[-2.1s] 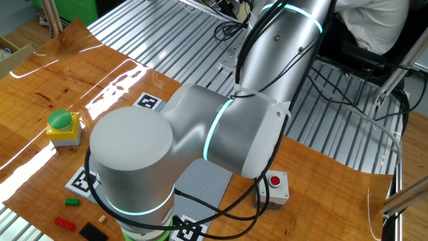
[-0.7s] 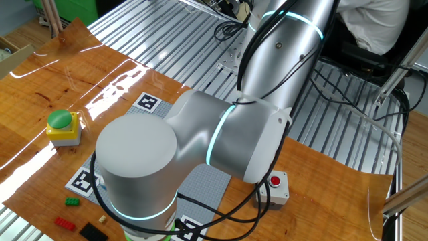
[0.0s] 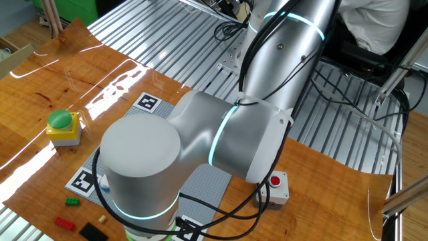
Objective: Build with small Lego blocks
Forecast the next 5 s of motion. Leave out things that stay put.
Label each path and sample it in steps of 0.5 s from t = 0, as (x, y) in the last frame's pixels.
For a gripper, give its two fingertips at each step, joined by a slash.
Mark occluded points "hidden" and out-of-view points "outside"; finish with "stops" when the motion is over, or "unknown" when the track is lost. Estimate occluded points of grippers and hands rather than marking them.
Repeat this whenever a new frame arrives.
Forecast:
small lime green Lego brick: hidden hidden hidden hidden hidden (169, 211) (165, 208) (161, 207) (160, 207) stops
gripper: outside outside outside (168, 237)/(166, 232) (174, 222)/(171, 218) (174, 212)/(170, 209) (169, 206)/(165, 204) (167, 208)/(162, 205) (165, 209)/(161, 207) (163, 207)/(159, 205) (162, 208)/(157, 206)

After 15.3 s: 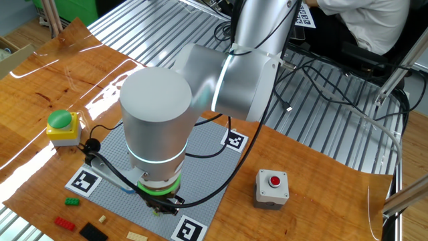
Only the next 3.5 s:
gripper: (161, 211)/(161, 211) (161, 208)/(161, 208) (161, 206)/(161, 206) (161, 208)/(161, 208) (161, 211)/(161, 211) (161, 209)/(161, 209) (160, 203)/(160, 203) (158, 202)/(158, 202)

